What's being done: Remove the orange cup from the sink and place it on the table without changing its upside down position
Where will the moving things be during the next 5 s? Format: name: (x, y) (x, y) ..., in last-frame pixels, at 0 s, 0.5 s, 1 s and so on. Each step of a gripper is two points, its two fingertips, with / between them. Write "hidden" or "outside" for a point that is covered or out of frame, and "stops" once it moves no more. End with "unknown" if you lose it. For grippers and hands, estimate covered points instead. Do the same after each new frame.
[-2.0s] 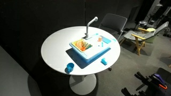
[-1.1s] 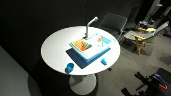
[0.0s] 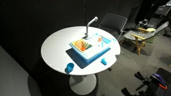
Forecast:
gripper: (148, 17)/(144, 23) (136, 12)/(133, 17) (129, 12)/(126, 16) (125, 16)/(122, 20) (120, 21)/(117, 25) (115, 25)/(113, 30) (113, 30)/(111, 34) (111, 31)/(110, 36) (109, 28)/(107, 33) (107, 28)/(104, 33) (107, 28)/(104, 33)

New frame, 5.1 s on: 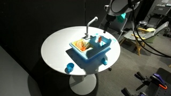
gripper: (107, 28)/(104, 33) (105, 29)/(102, 34) (100, 32)/(98, 37) (100, 33)/(97, 38) (101, 33)/(98, 38) (101, 34)/(99, 38) (102, 35)/(99, 39) (102, 35)/(99, 40) (102, 35)/(99, 40) (101, 36)/(99, 40) (101, 37)/(99, 41)

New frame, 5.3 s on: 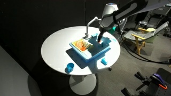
orange cup: (99, 40) (99, 41) (98, 41) (97, 41) (96, 40) (97, 40) (98, 40) (100, 40) (102, 40) (104, 41) (108, 44)
gripper: (101, 38)/(99, 41) (100, 39)/(99, 41) (99, 39)/(98, 41) (99, 39)/(97, 40) (98, 38)/(97, 40) (97, 38)/(96, 39) (99, 37)/(98, 39) (102, 39)/(100, 41) (103, 38)/(101, 40) (106, 38)/(104, 40) (109, 41)/(108, 44)

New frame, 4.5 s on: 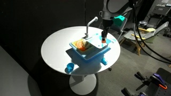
orange cup: (104, 41) (107, 44) (111, 46) (113, 47) (114, 47) (115, 49) (115, 50) (115, 52) (114, 52) (114, 53) (113, 53)
gripper: (105, 38)/(104, 40) (109, 41)/(108, 43) (112, 44)/(111, 46) (114, 45)/(113, 47) (116, 45)/(114, 47) (117, 46)/(116, 48) (117, 49)/(115, 51) (117, 50)/(115, 52) stops

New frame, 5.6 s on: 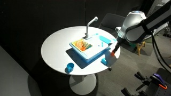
gripper: (116, 48)/(114, 52) (117, 46)/(114, 52) (115, 45)/(112, 50) (115, 44)/(112, 49) (118, 43)/(114, 48) (119, 43)/(115, 48) (121, 40)/(116, 44) (120, 32)/(115, 36) (116, 28)/(110, 32) (115, 29)/(108, 31) (118, 30)/(110, 33)

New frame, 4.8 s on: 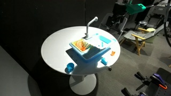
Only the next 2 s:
gripper: (116, 29)/(108, 32) (120, 30)/(113, 33) stops

